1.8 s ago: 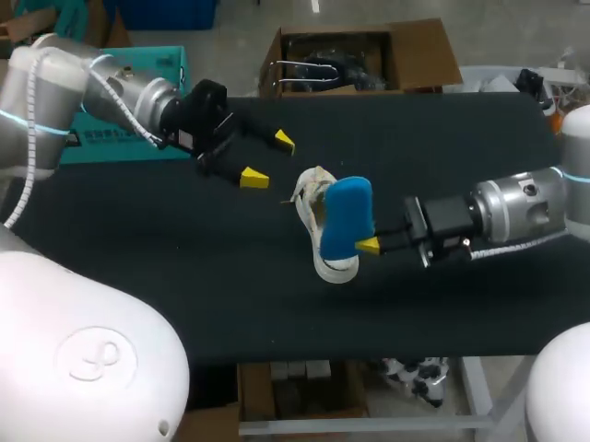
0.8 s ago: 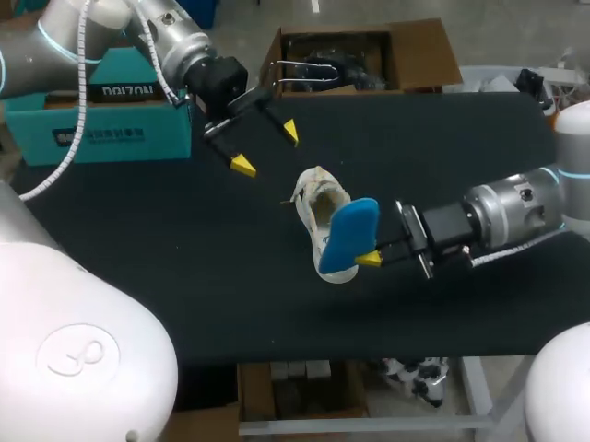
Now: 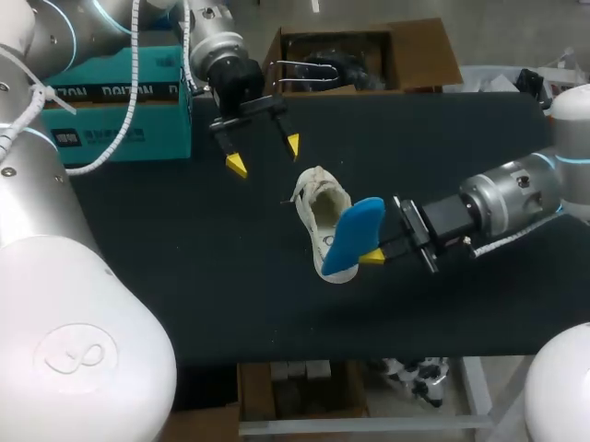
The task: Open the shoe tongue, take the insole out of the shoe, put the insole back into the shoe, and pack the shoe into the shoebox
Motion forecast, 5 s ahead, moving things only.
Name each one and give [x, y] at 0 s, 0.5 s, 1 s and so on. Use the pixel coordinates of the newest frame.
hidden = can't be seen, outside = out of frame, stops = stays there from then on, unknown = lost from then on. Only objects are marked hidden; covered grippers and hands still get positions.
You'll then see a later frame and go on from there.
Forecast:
blue and white insole: [353, 236] [353, 236] [351, 235] [348, 233] [346, 231] [341, 226] [338, 221] [333, 223] stops
robot's left gripper: [269, 156] [270, 156] [270, 156] [270, 156] [260, 164] [259, 188] [265, 207] [293, 225] [297, 226] [302, 221] [315, 221]
robot's right gripper: [366, 257] [365, 257] [365, 257] [365, 257] [360, 251] [356, 246] [354, 240] [349, 243] [348, 240] stops

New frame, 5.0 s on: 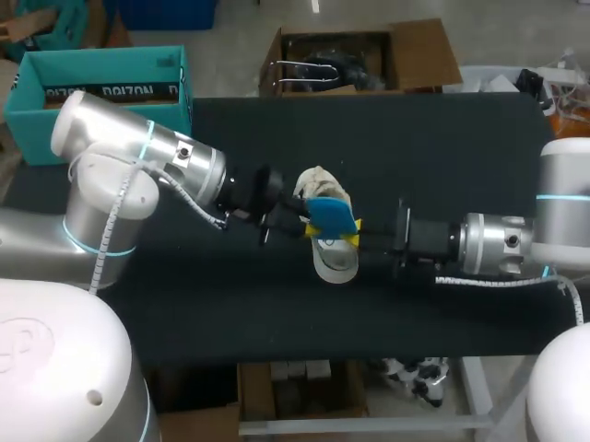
blue and white insole: [331, 219] [335, 217] [342, 226] [339, 227] [332, 238] [330, 242] [330, 244] [329, 242] [327, 242] stops
robot's left gripper: [315, 221] [318, 219] [326, 220] [319, 222] [322, 221] [319, 223] [315, 221] [310, 223] [306, 228] [305, 227] [313, 225]
robot's right gripper: [347, 236] [350, 237] [358, 240] [355, 240] [350, 244] [353, 238] [347, 239] [347, 239] [345, 239] [339, 241] [339, 240]

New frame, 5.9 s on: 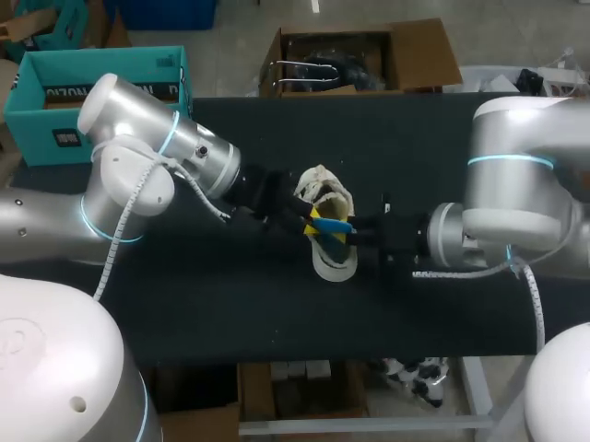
robot's right gripper: [340, 233] [340, 231] [344, 235] [342, 241] [341, 239] [339, 241] [345, 244] [345, 240] [345, 238] stops

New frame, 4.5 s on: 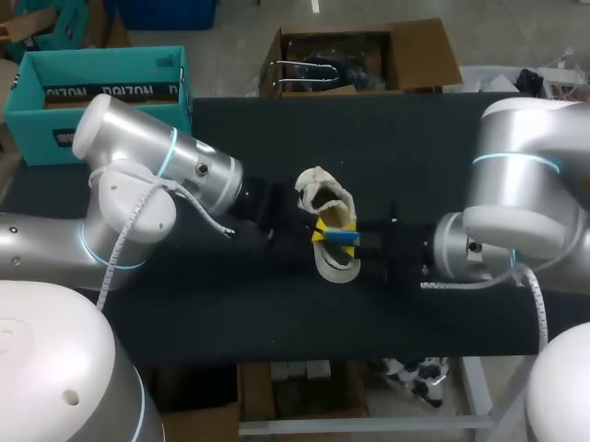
robot's left gripper: [322, 231] [318, 229] [320, 227] [323, 229] [322, 230] [305, 222] [274, 209] [247, 210] [225, 208] [211, 208] [212, 214]
robot's right gripper: [350, 241] [350, 237] [344, 237] [342, 236] [342, 237] [344, 250] [338, 258] [337, 251] [328, 246] [329, 256] [343, 240]

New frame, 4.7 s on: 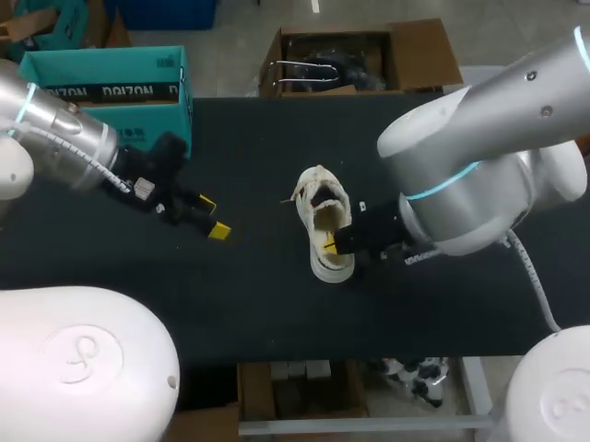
white canvas shoe: [325, 224] [325, 224] [325, 224] [325, 224] [325, 224] [325, 224] [325, 224] [321, 223] [290, 211] [264, 196] [227, 167]
blue and white insole: [327, 231] [327, 231] [327, 231] [327, 231] [327, 231] [327, 231] [327, 231] [321, 230] [289, 219] [260, 204] [220, 174]
robot's left gripper: [213, 215] [219, 214] [237, 228] [250, 227] [278, 231] [294, 219] [299, 218] [300, 213] [277, 196] [247, 177] [209, 153]
robot's right gripper: [332, 249] [351, 234] [379, 227] [398, 215] [429, 213] [430, 209] [446, 208] [447, 206] [448, 210] [439, 196] [440, 188]

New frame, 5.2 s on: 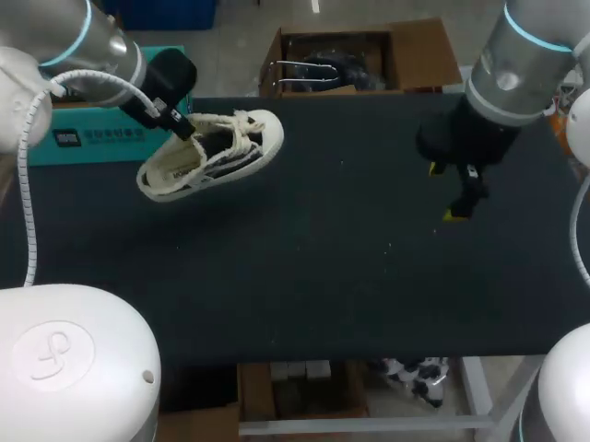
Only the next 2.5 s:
white canvas shoe: [211, 155] [136, 80] [91, 56] [84, 72] [95, 97] [102, 110]
blue and white insole: [204, 162] [130, 87] [86, 64] [79, 78] [85, 96] hidden
robot's left gripper: [190, 131] [115, 51] [68, 28] [63, 46] [83, 83] [87, 74]

